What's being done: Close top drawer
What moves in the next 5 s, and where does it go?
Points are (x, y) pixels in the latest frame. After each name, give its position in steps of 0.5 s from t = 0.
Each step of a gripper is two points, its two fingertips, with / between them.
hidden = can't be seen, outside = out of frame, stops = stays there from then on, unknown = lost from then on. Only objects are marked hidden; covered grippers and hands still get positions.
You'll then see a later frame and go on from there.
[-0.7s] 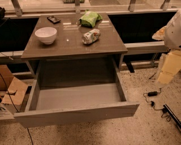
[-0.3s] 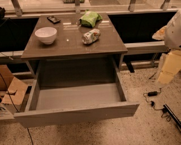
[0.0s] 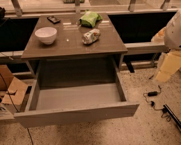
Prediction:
grey wooden drawer: (77, 90) (77, 90) (77, 90) (77, 90) (77, 90) (77, 86) (77, 84) (77, 82) (77, 79) (77, 75) (76, 73)
robot gripper with yellow fingers: (156, 83)/(152, 41) (149, 86)/(147, 67) (140, 96)/(138, 88) (130, 111)/(129, 106) (123, 113)/(122, 110) (120, 108)/(120, 105) (120, 106)/(119, 103) (120, 104)/(119, 101) (119, 100)/(118, 98) (117, 96)/(117, 94) (115, 93)/(114, 90)

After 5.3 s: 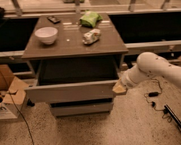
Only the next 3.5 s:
grey wooden drawer: (77, 72) (76, 70) (76, 67) (76, 65) (76, 64) (76, 61) (76, 60) (76, 59)
robot gripper with yellow fingers: (113, 91)/(113, 89) (113, 89)/(112, 86) (109, 82)/(108, 80) (108, 82)/(107, 79) (107, 81)/(107, 78) (106, 78)/(105, 75) (104, 79)/(105, 73) (103, 81)/(105, 73)

